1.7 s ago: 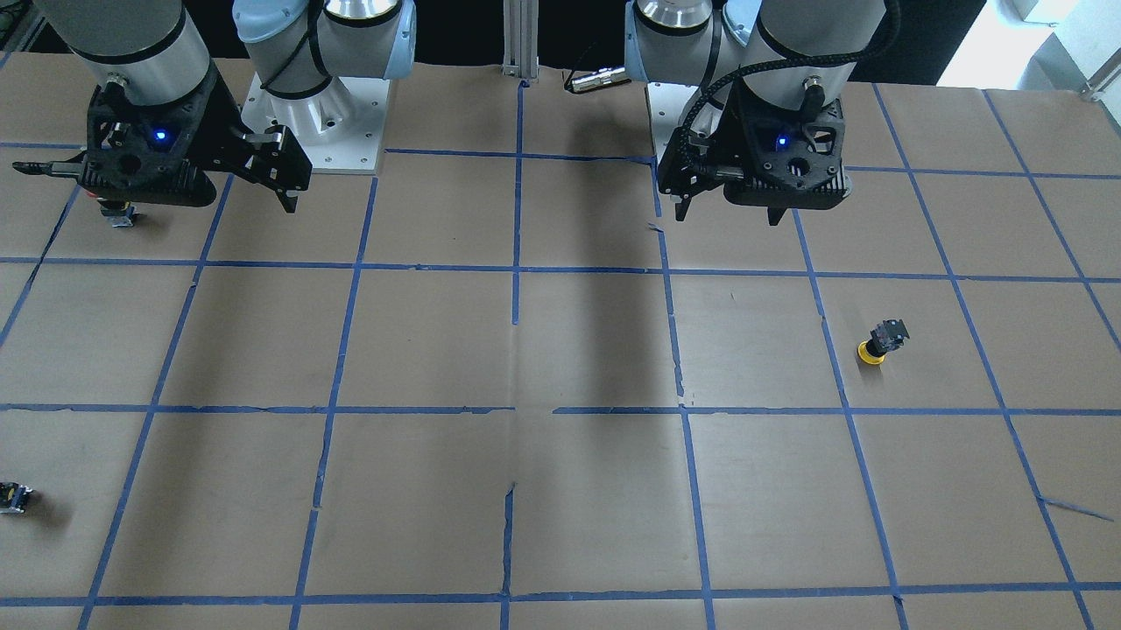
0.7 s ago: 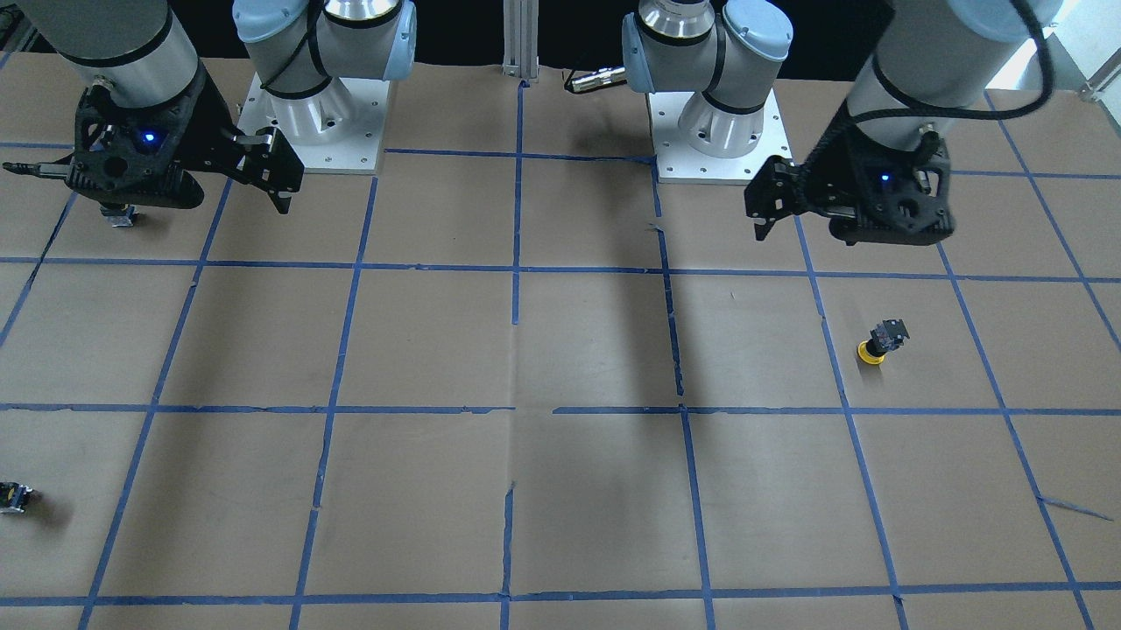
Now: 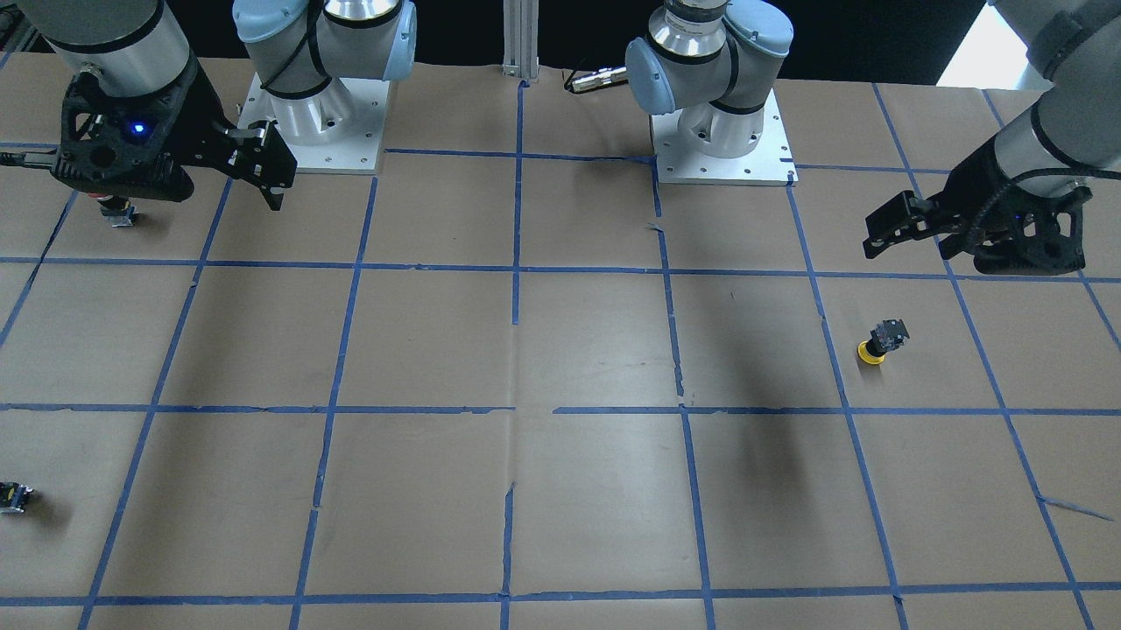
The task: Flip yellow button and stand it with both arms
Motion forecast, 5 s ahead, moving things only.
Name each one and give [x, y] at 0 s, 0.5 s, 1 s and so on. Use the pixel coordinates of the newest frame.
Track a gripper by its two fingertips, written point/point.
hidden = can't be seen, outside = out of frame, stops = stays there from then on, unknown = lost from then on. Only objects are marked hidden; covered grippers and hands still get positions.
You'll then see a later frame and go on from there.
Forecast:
yellow push button: [883, 341] [883, 341] [883, 341] [883, 341] [883, 341] [832, 324] [741, 293] [650, 262] [579, 231] [530, 198] [480, 166]
robot's left gripper: [937, 252]/[868, 252] [952, 302]/[888, 300] [931, 341]/[875, 340] [904, 336]/[854, 336] [895, 330]/[874, 330] [865, 324]/[846, 322] [776, 293]/[760, 285] [661, 266]/[648, 249] [574, 213]/[564, 188] [509, 170]/[497, 140] [497, 165]/[483, 137]
robot's right gripper: [275, 203]/[187, 195] [287, 208]/[201, 203] [291, 210]/[207, 205] [336, 213]/[270, 189] [403, 210]/[366, 168] [425, 199]/[401, 149] [417, 199]/[402, 146] [428, 201]/[416, 145] [433, 215]/[421, 156] [442, 210]/[433, 149] [444, 205]/[437, 143]

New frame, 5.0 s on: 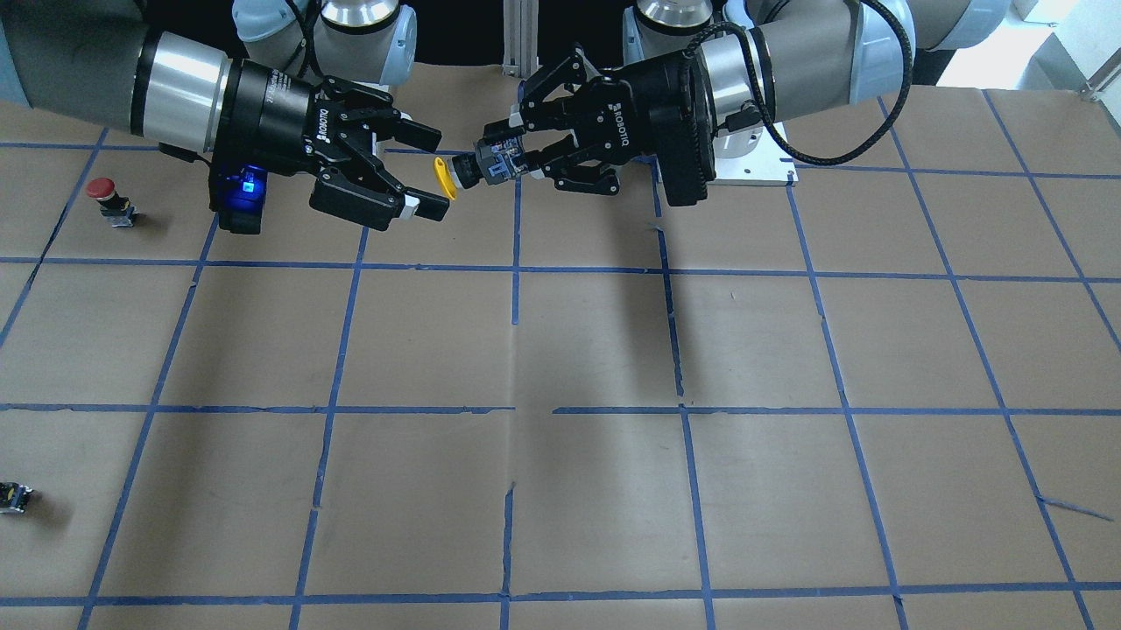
yellow push button: [480, 166] [479, 164] [478, 163] [478, 163] [478, 163] [426, 181] [333, 213] [241, 245] [163, 281] [84, 317] [26, 348]
robot's left gripper: [497, 165]/[483, 137] [496, 164]/[483, 136] [495, 160]/[482, 131] [496, 160]/[482, 131] [502, 167]/[481, 122] [537, 195]/[493, 121] [611, 231]/[544, 183] [687, 231]/[609, 208] [727, 233]/[646, 221] stops
robot's right gripper: [444, 205]/[437, 143] [448, 206]/[442, 149] [453, 202]/[447, 154] [461, 190]/[459, 162] [457, 191]/[455, 163] [426, 212]/[424, 186] [343, 239]/[331, 220] [236, 261]/[210, 247] [132, 310]/[104, 297] [73, 334]/[42, 322] [22, 361]/outside

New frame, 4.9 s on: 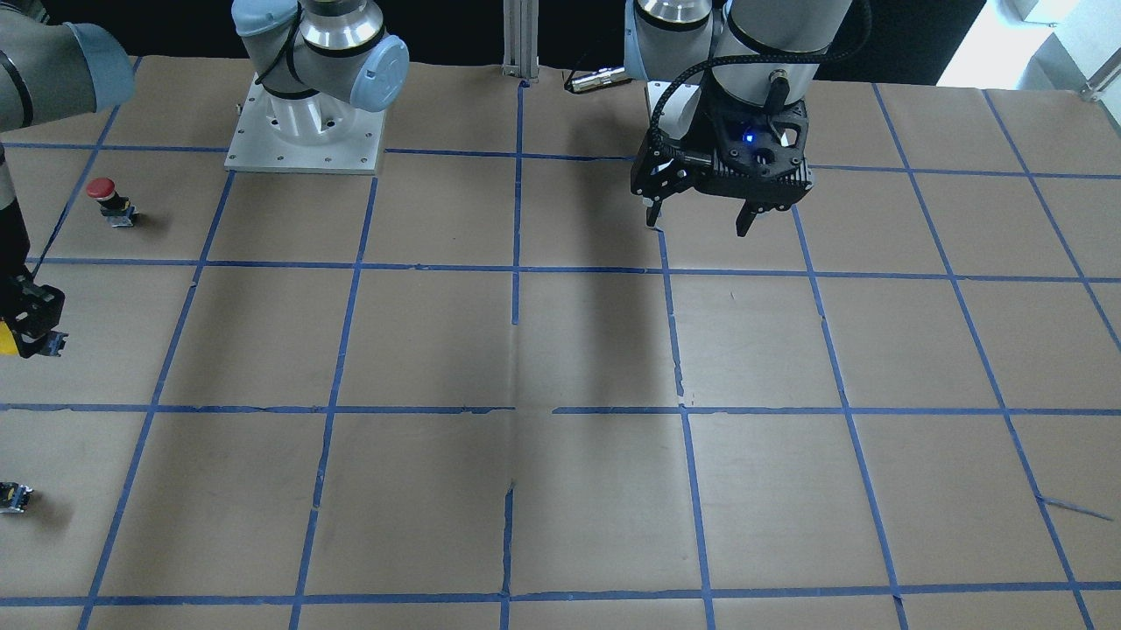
yellow push button: [28, 343] [22, 360] [15, 378] [18, 381] [29, 369] [41, 357] [48, 352] [53, 353] [58, 354] [62, 356] [67, 357]
robot's right gripper: [33, 350]/[2, 337] outside outside [23, 383]/outside [33, 368]/[12, 352] [32, 359]/[17, 342] [43, 356]/[28, 339] [47, 359]/[33, 342] [48, 358]/[34, 341] [50, 359]/[34, 339] [50, 361]/[25, 331]

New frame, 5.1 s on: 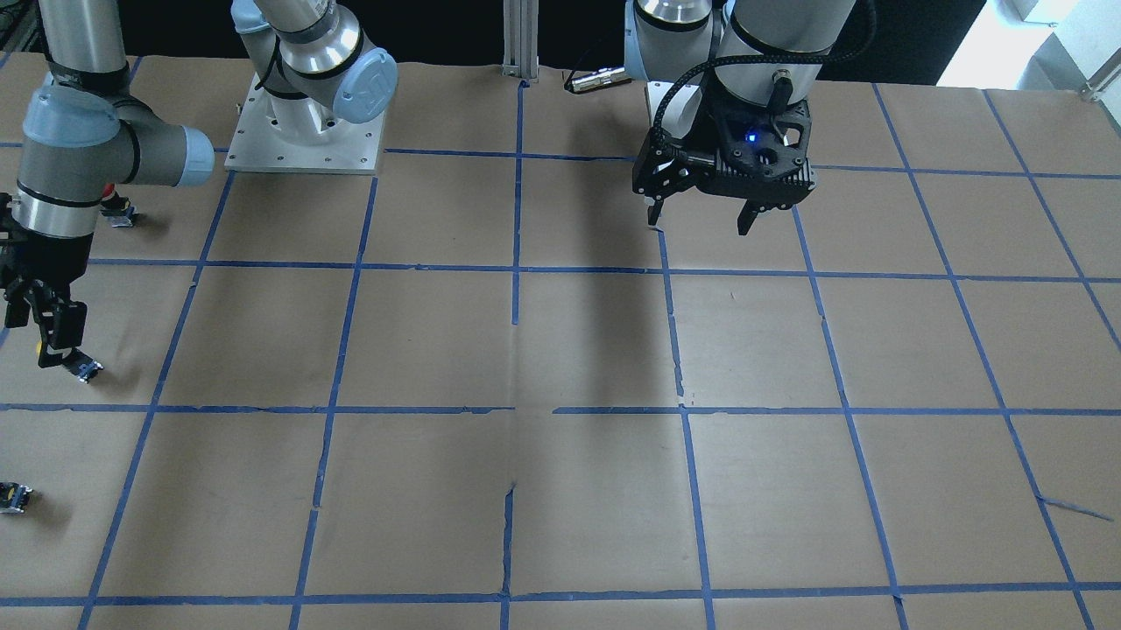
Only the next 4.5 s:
robot's right gripper: [48, 363]/[20, 329] [42, 377]/[5, 339] [21, 347]/outside [99, 314]/[42, 281] [197, 284]/[124, 262] [261, 232]/[181, 218] [303, 202]/[224, 192] stops

